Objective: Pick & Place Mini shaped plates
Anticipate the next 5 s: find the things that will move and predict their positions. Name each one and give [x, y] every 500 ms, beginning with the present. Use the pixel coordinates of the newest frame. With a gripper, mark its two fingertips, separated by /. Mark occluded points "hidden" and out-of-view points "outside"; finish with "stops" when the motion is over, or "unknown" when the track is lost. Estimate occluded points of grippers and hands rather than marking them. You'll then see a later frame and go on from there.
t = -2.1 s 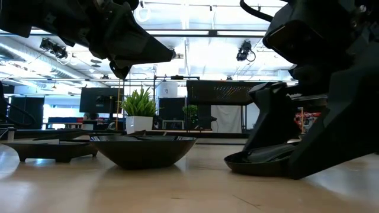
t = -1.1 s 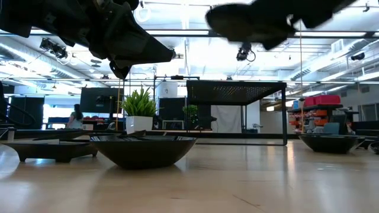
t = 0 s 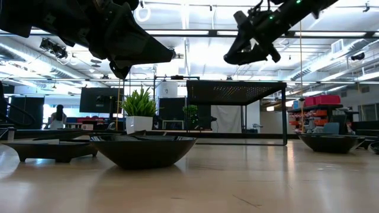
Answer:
shallow black oval dish: [242, 58] [238, 66] [242, 66] [244, 82] hidden hidden hidden hidden hidden hidden hidden
robot's right gripper: [227, 56]/[237, 64] [226, 66]/[237, 70] [230, 66]/[242, 71] [230, 83]/[244, 86] [229, 91]/[242, 93] [228, 89]/[241, 92] [230, 90]/[243, 93] [231, 91]/[244, 94] [231, 91]/[245, 94] [230, 91]/[246, 94] [225, 86]/[240, 91]

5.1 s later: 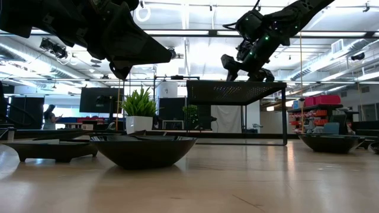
robot's right gripper: [225, 86]/[240, 91] [232, 86]/[246, 91] [229, 86]/[243, 93] [232, 77]/[246, 84] [228, 79]/[241, 87] [227, 83]/[240, 90] [225, 78]/[238, 86] [226, 81]/[239, 88] [223, 82]/[235, 88] [222, 86]/[234, 93] [224, 78]/[236, 85]

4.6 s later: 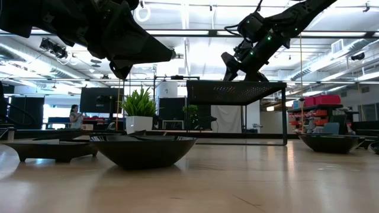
robot's right gripper: [222, 87]/[234, 93] [225, 80]/[237, 87] [220, 78]/[233, 87] [215, 66]/[225, 76] [236, 43]/[242, 54] outside [350, 48]/[324, 57] [368, 114]/[349, 121] [371, 140]/[334, 132] [373, 151]/[338, 140] [361, 153]/[342, 146]

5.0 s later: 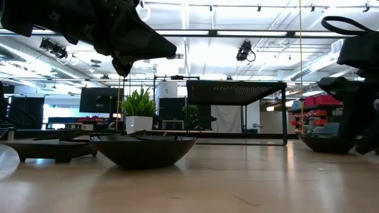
small black bowl-shaped dish: [329, 143] [319, 143] [293, 115] [245, 16] [212, 18] [207, 50] [207, 79] hidden hidden hidden hidden
robot's left gripper: [176, 53]/[176, 52] [176, 53]/[176, 52] [176, 53]/[177, 52] [172, 45]/[171, 43] [159, 58]/[159, 57] stops
robot's right gripper: [361, 153]/[342, 146] [352, 150]/[347, 148] [323, 121]/[320, 120] [264, 5]/[263, 5] outside [198, 50]/[199, 50] [200, 74]/[200, 74] [200, 79]/[201, 79] stops

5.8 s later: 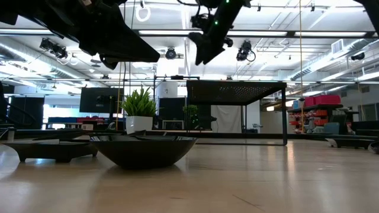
robot's left gripper: [159, 59]/[159, 59] [160, 57]/[159, 57] [160, 57]/[160, 56] [160, 57]/[160, 56] [160, 57]/[160, 56] [160, 57]/[160, 56] [160, 57]/[160, 56] [160, 57]/[160, 56] [160, 57]/[160, 56] [160, 57]/[160, 56] [155, 49]/[154, 48]
robot's right gripper: [196, 64]/[203, 64] [190, 73]/[192, 74] [196, 84]/[196, 85] [196, 85]/[197, 85] [199, 86]/[199, 86] [199, 86]/[200, 86] [198, 86]/[199, 86] [199, 87]/[200, 87] [200, 87]/[200, 87] [198, 76]/[198, 76] [196, 5]/[196, 5]

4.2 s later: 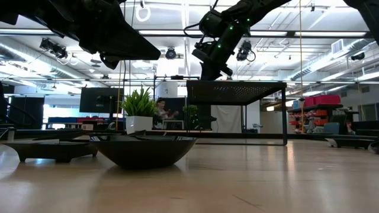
robot's left gripper: [160, 57]/[160, 56] [159, 56]/[159, 55] [154, 49]/[154, 48] [156, 50]/[155, 49] stops
robot's right gripper: [200, 87]/[200, 87] [198, 54]/[198, 55] outside outside outside outside outside outside outside outside outside

